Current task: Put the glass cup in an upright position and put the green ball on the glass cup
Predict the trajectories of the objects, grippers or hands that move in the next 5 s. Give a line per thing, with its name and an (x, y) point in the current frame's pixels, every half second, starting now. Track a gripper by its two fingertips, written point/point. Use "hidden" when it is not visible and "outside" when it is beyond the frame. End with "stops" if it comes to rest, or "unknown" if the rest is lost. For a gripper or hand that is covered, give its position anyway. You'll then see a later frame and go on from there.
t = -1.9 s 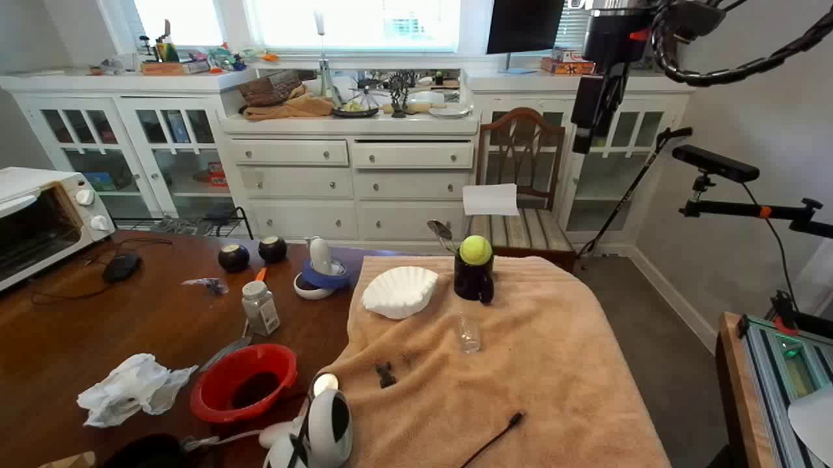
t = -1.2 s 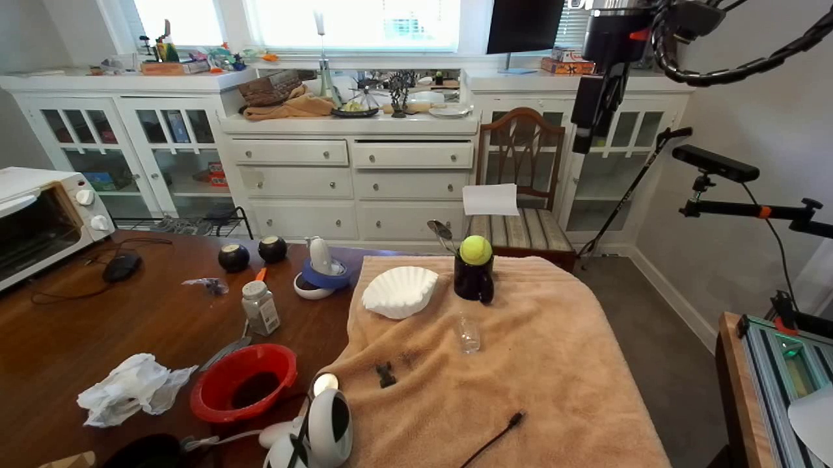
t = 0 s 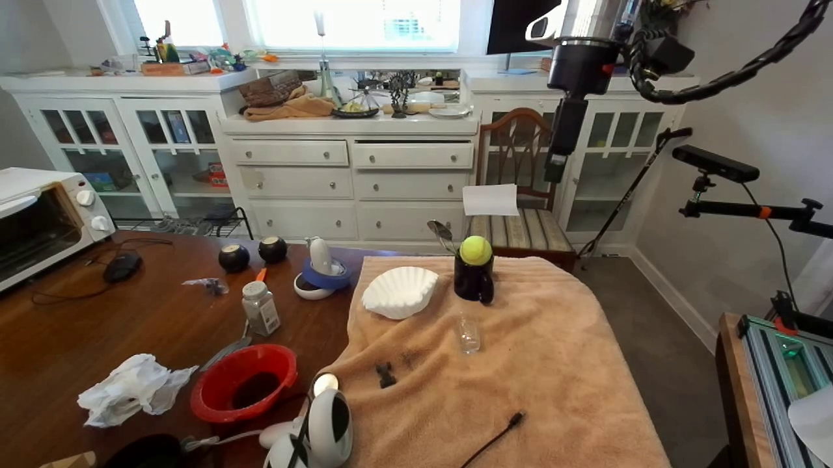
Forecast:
gripper: (551, 169)/(552, 181) (545, 213)/(558, 227) (512, 273)/(528, 296) (511, 271)/(527, 293) (493, 288)/(512, 311) (479, 302)/(504, 327) (474, 304)/(497, 328) (465, 311)/(487, 336) (458, 316)/(480, 341) (457, 314)/(476, 339) (477, 317)/(493, 340)

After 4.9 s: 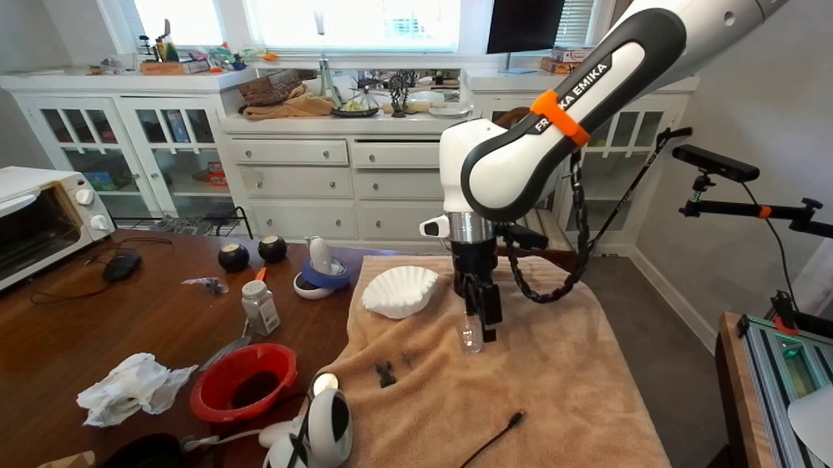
gripper: (473, 316)/(489, 339) (487, 323)/(502, 343) (482, 325)/(499, 346) (478, 334)/(498, 357) (477, 341)/(500, 366) (476, 344)/(500, 369) (444, 267)/(466, 294) (455, 174)/(460, 199) (488, 153)/(482, 180) (488, 164)/(480, 190) (494, 189)/(484, 214)

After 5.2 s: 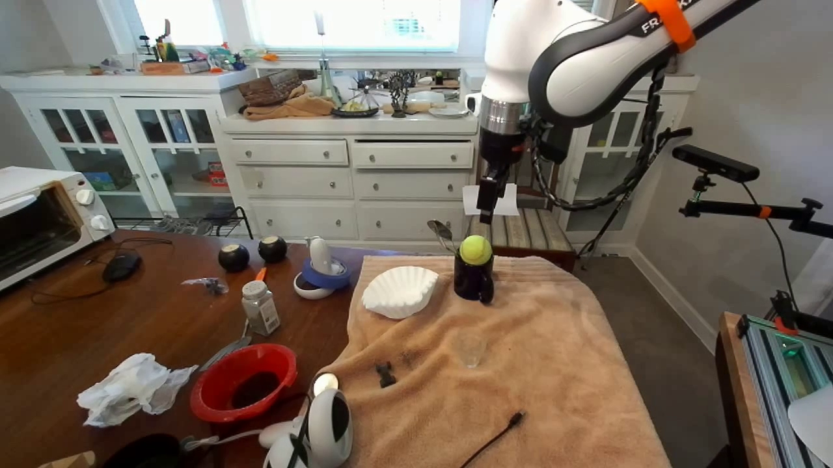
green tennis ball: (476, 251) (476, 251) (476, 251) (476, 251) (476, 251) (474, 251) (472, 246) (484, 261) (494, 290) (493, 313) (485, 318)
gripper: (498, 197)/(487, 222) (502, 215)/(491, 239) (486, 234)/(478, 256) (487, 232)/(480, 254) (485, 235)/(479, 257) (480, 244)/(476, 259) (475, 238)/(472, 254) (489, 250)/(493, 264) (500, 286)/(508, 301) (492, 303)/(504, 318) (490, 306)/(502, 321)

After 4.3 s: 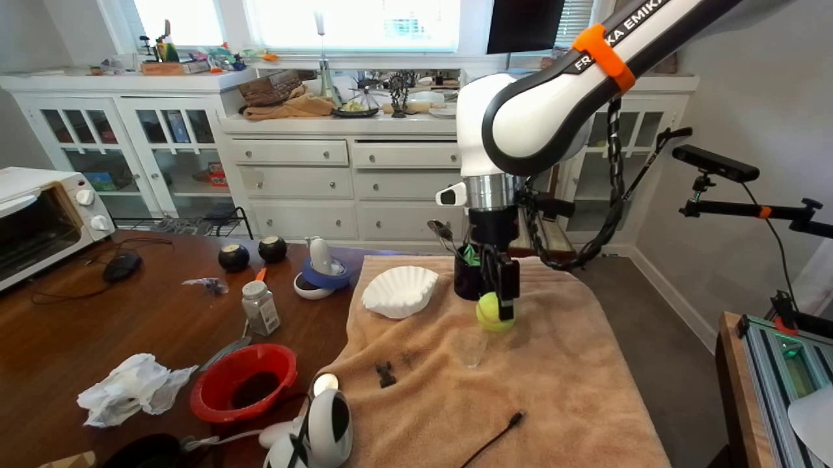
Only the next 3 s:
green tennis ball: (496, 312) (487, 316) (479, 321) (471, 325) stops
gripper: (496, 302)/(507, 317) (491, 302)/(503, 318) (483, 313)/(494, 329) (471, 316)/(481, 333) stops

